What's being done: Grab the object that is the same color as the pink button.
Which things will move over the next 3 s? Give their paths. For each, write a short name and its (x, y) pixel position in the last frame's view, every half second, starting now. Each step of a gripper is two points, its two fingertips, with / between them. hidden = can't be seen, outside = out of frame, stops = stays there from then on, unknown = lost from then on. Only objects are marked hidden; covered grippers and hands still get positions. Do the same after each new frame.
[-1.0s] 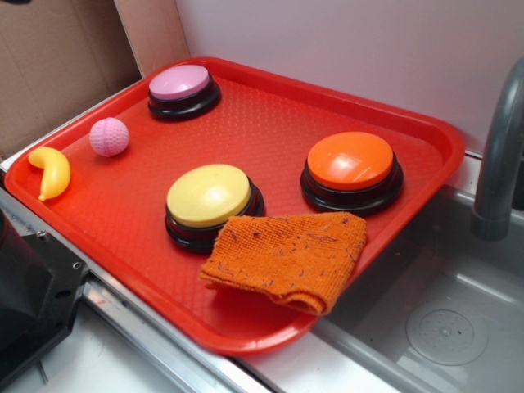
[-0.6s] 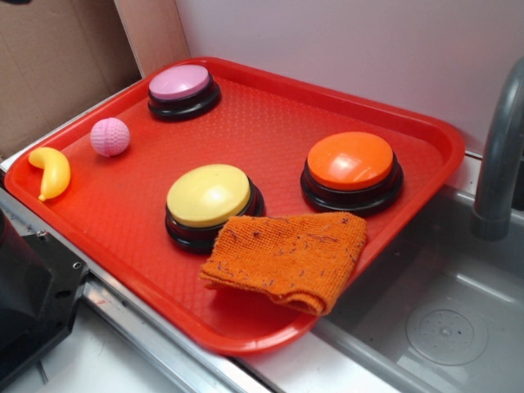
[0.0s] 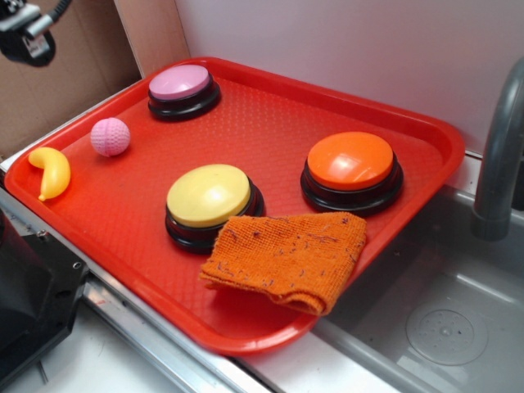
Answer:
pink dimpled ball: (110, 137) (110, 137) (110, 137) (113, 138) (111, 138) (103, 118) (113, 88)
robot's right gripper: (1, 45)/(45, 58) (25, 82)/(77, 96) (61, 107)/(110, 120) (85, 124)/(129, 137) (95, 129)/(122, 137) (92, 110)/(113, 116) (125, 70)/(141, 73)

